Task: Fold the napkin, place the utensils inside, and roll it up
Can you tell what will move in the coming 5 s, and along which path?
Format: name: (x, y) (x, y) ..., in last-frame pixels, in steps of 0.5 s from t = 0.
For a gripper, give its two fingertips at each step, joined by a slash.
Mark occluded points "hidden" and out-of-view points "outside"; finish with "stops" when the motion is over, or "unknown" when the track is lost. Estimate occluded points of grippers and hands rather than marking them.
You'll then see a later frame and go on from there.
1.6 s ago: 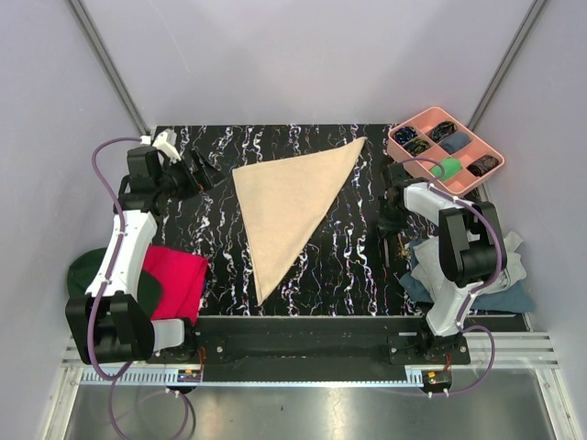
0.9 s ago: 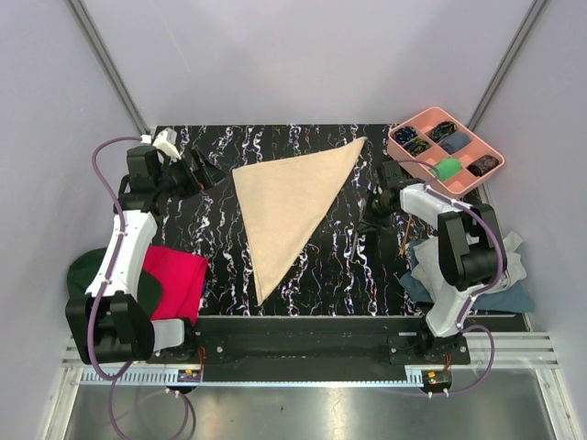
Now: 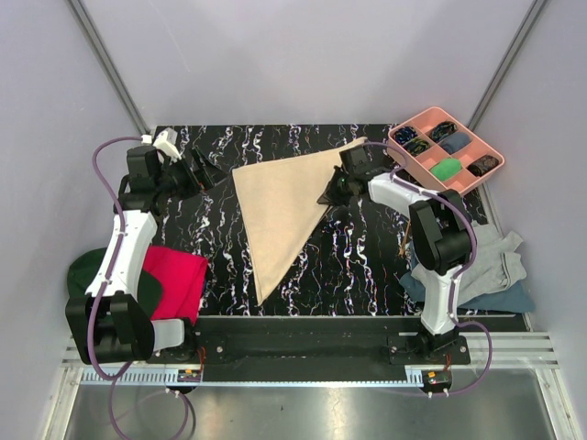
silver knife: (337, 226) (337, 226) (337, 226) (337, 226) (337, 226) (337, 226) (337, 226) (337, 226) (337, 226) (337, 225) (323, 217)
robot's right gripper: (319, 202)/(319, 202) (329, 218)/(332, 220) (326, 209)/(332, 213) (327, 211)/(332, 215) (326, 212)/(331, 214) (330, 214)/(330, 214) (339, 215)/(339, 215) (335, 216)/(342, 217) (334, 228)/(339, 230) (337, 228)/(337, 228) (319, 208)/(319, 208)

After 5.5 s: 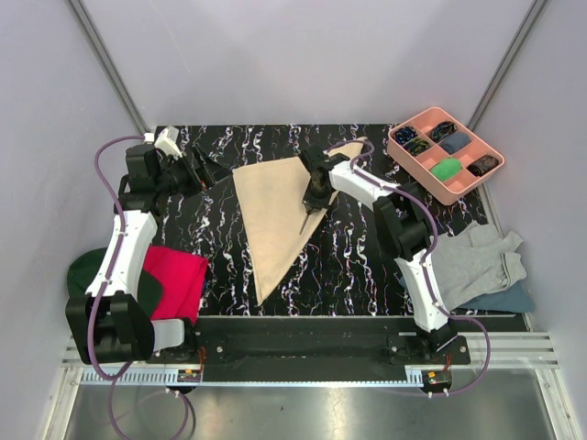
copper fork: hidden hidden (408, 226) (408, 226) (408, 226) (408, 226) (383, 231) (344, 230) (321, 217) (312, 212) (312, 211)
robot's left gripper: (210, 181)/(230, 171) (211, 181)/(231, 171) (211, 181)/(230, 171) (211, 180)/(230, 171) (212, 182)/(232, 172) (213, 182)/(232, 173) (215, 182)/(234, 173) (216, 182)/(235, 173) (220, 182)/(238, 173) stops
robot's right gripper: (310, 212)/(310, 212) (307, 210)/(307, 210) (306, 200)/(316, 204) (394, 210)/(403, 216) (406, 220)/(412, 223) (411, 219)/(413, 219) (396, 225)/(396, 225) (340, 207)/(340, 207) (320, 209)/(320, 209) (317, 209)/(317, 209) (316, 207)/(316, 207)

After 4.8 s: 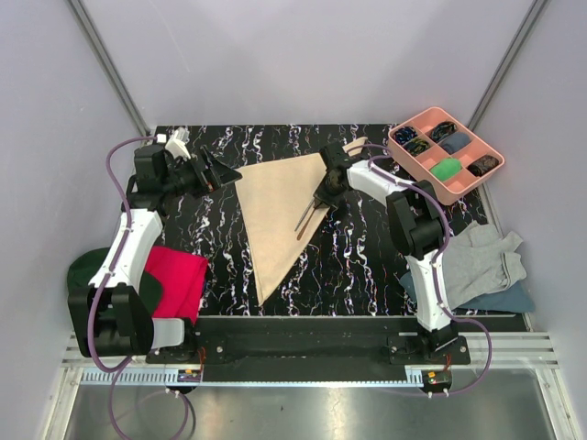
robot's right gripper: (316, 207)/(316, 207) (315, 206)/(315, 206) (322, 181)/(330, 186) (368, 148)/(374, 152) (360, 162)/(364, 164) (355, 162)/(359, 165) (353, 161)/(357, 165) (352, 164)/(358, 170) stops

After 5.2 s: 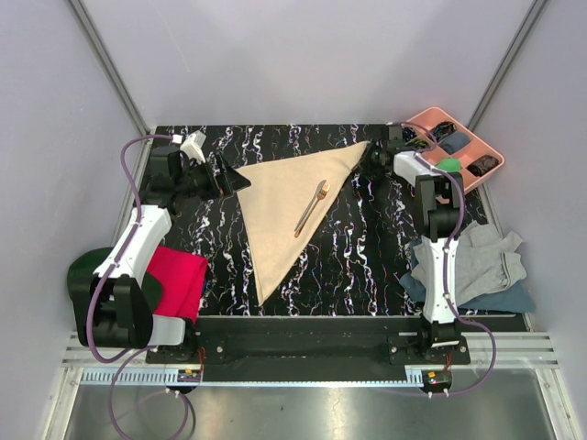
beige cloth napkin: (288, 203) (288, 203) (288, 203) (288, 203) (288, 204) (283, 208) (277, 214) (273, 220) stops
silver knife: (310, 205) (310, 205) (310, 205) (310, 205) (310, 206) (305, 211) (299, 219) (294, 227) stops
copper fork: (312, 210) (312, 210) (312, 210) (312, 210) (311, 210) (305, 216) (298, 225) (293, 234) stops
robot's right gripper: (353, 171)/(353, 171) (348, 203)/(348, 203) (336, 204)/(341, 208) (315, 224)/(323, 229) (316, 226)/(317, 228) (310, 227)/(310, 227) (291, 248)/(291, 248) (323, 201)/(333, 207) (370, 179)/(378, 186) (374, 180)/(381, 186) (375, 180)/(380, 184)

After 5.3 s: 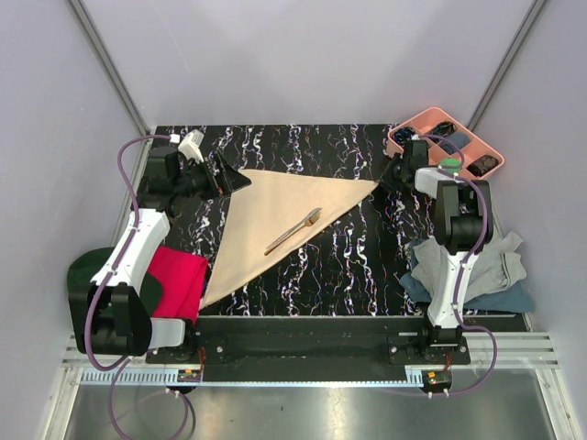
beige cloth napkin: (273, 220) (274, 219) (287, 215) (289, 215) (283, 217) stops
silver knife: (294, 227) (296, 227) (309, 223) (315, 221) (315, 221) (314, 221) (312, 222) (311, 223) (311, 223) hidden hidden
copper fork: (293, 234) (294, 233) (308, 229) (314, 227) (314, 227) (314, 227) (313, 227) (313, 227) (313, 227) hidden hidden
robot's left gripper: (230, 187)/(250, 180) (230, 187)/(250, 180) (230, 187)/(250, 180) (231, 186)/(251, 180) (233, 187)/(253, 181) (233, 186)/(253, 181) (233, 186)/(253, 181) (233, 186)/(253, 181) (234, 187)/(253, 182) (227, 203)/(249, 196) (220, 267)/(239, 258)
robot's right gripper: (377, 181)/(379, 182) (379, 182)/(379, 182) (397, 161)/(397, 161) (343, 177)/(343, 177) (314, 198)/(314, 198) (299, 209)/(299, 209) (290, 214)/(290, 214) (284, 222)/(284, 222) (280, 229)/(286, 230) (281, 225)/(292, 226) (325, 202)/(335, 206)

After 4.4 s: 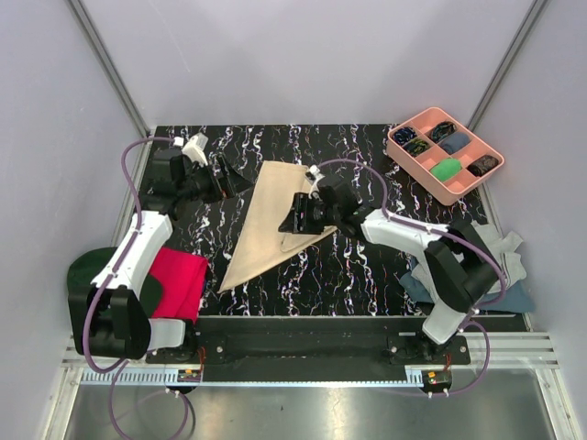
beige cloth napkin: (282, 219) (282, 219) (282, 219) (282, 219) (282, 219) (282, 219) (282, 219) (284, 217) (289, 212) (294, 208) (297, 207)
robot's left gripper: (231, 190)/(252, 184) (218, 256)/(238, 247) (222, 287)/(237, 277) (214, 288)/(225, 277) (214, 294)/(226, 284) (218, 291)/(225, 285) (223, 287)/(223, 287) (231, 268)/(231, 268) (260, 220)/(260, 220) (305, 206)/(305, 206) (321, 202)/(321, 202)
robot's right gripper: (280, 229)/(291, 230) (317, 205)/(327, 208) (332, 209)/(340, 213) (337, 205)/(345, 210) (338, 205)/(345, 210) stops

